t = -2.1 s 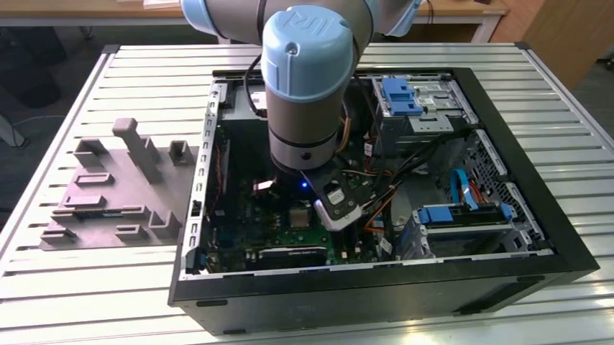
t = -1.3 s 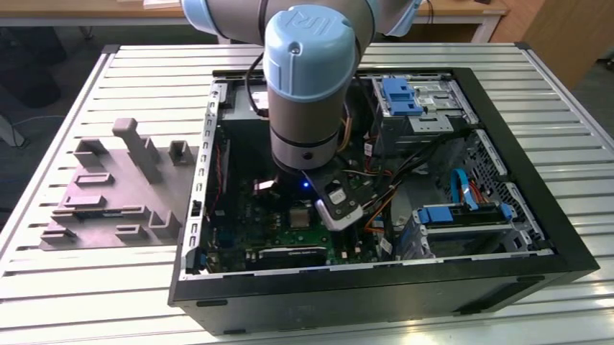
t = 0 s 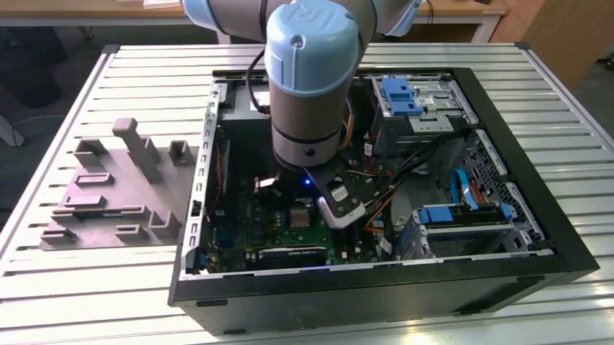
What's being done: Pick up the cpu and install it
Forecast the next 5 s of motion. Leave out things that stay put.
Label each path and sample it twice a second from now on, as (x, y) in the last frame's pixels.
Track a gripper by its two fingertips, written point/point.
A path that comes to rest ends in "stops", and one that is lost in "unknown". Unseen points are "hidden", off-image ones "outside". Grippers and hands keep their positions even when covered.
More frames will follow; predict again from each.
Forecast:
gripper: (317, 217)/(292, 219) (316, 215)/(292, 217) (310, 215)/(297, 216) (304, 215)/(304, 215) (304, 215)/(304, 215) (304, 215)/(304, 215) (304, 215)/(304, 215) (304, 213)/(304, 213) (304, 207)/(303, 208) (304, 200)/(303, 200) (304, 198)/(304, 198)

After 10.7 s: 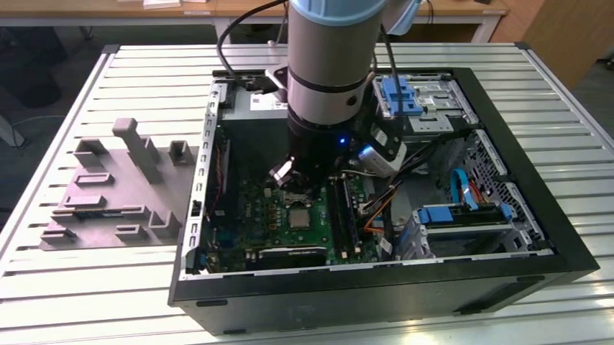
gripper: (314, 197)/(314, 198) (317, 194)/(316, 194) (317, 192)/(317, 192) (317, 192)/(317, 192) (317, 192)/(317, 192) (317, 192)/(317, 192) (317, 192)/(317, 193) (320, 186)/(320, 186) stops

